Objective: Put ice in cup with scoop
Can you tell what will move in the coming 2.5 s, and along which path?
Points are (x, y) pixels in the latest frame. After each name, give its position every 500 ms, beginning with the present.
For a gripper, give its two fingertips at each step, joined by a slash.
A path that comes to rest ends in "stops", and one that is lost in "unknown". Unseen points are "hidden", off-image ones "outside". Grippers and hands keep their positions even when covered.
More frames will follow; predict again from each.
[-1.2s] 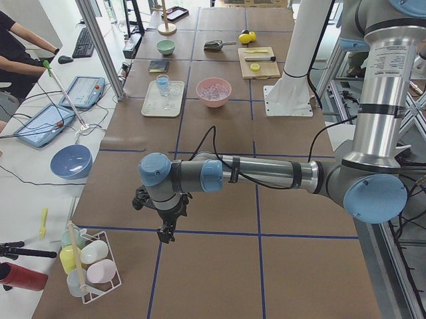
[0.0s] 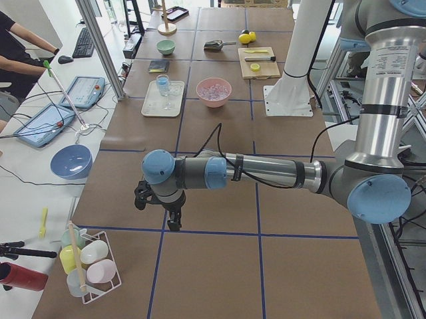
robot's right gripper: (219, 7)/(219, 3) (217, 5)/(218, 1) (216, 3)/outside (211, 2)/outside stops

